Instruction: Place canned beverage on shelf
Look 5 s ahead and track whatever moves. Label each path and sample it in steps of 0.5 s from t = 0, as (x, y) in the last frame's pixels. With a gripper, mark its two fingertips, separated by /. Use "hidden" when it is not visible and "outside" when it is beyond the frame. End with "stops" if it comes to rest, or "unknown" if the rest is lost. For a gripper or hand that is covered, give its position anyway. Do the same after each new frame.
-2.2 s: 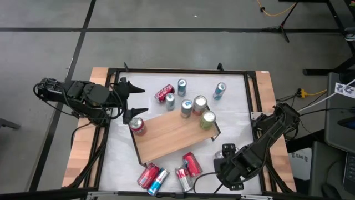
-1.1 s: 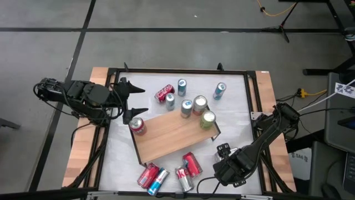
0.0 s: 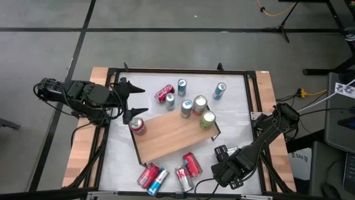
slim silver-blue can: hidden hidden hidden hidden hidden (213, 161) (197, 148) (190, 131) (190, 122) stops
silver Diet Coke can: (227, 153) (228, 155) (227, 152) (225, 148) (224, 144) stops
robot's right gripper: (224, 174)/(220, 164) (223, 176)/(219, 166) (227, 172)/(223, 162) (228, 168)/(226, 158) (225, 161)/(224, 151) (219, 165)/(217, 153) (204, 150)/(203, 138) (197, 131)/(194, 120) (199, 121)/(196, 111) (200, 124)/(195, 114) (199, 125)/(194, 115)

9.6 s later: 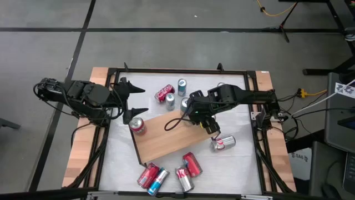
robot's left gripper: (146, 91)/(149, 109) (146, 91)/(149, 109) (146, 91)/(149, 109) (146, 85)/(150, 101) (149, 84)/(154, 96) (145, 87)/(151, 96) stops
robot's right gripper: (199, 122)/(194, 111) (199, 123)/(193, 109) (198, 119)/(193, 104) (212, 97)/(211, 81) (223, 88)/(226, 75) (219, 87)/(222, 77) (220, 91)/(224, 81) (219, 92)/(223, 82) (219, 91)/(223, 81) (218, 91)/(222, 82) (218, 90)/(221, 84)

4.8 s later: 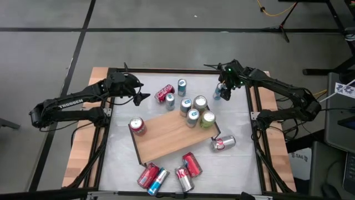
slim light blue can: (219, 92) (221, 88) (223, 85) (226, 97) (230, 113) (234, 130) (222, 140) (207, 141) (200, 134) stops
robot's right gripper: (219, 91)/(222, 84) (219, 89)/(221, 82) (222, 83)/(224, 76) (227, 96)/(227, 88) (232, 113)/(231, 104) (236, 131)/(234, 122) (227, 145)/(222, 135) (210, 143)/(203, 134) (204, 138)/(197, 129) stops

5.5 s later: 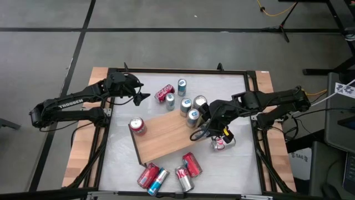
slim light blue can: (200, 134) (200, 133) (199, 133) (198, 131) (197, 130) stops
robot's right gripper: (205, 136)/(199, 128) (206, 137)/(198, 127) (205, 137)/(196, 127) (202, 135)/(194, 125) (201, 132)/(193, 122) (199, 130)/(192, 119) (200, 127)/(193, 114) (211, 126)/(206, 112) (223, 133)/(221, 119) (233, 136)/(233, 123) (233, 145)/(233, 133)

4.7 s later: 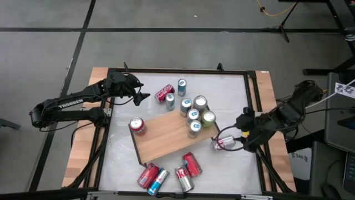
robot's right gripper: (233, 141)/(234, 128) (236, 144)/(235, 133) (235, 144)/(234, 133) (232, 145)/(231, 134) (227, 141)/(226, 131) (229, 144)/(226, 134) (228, 146)/(225, 136) stops

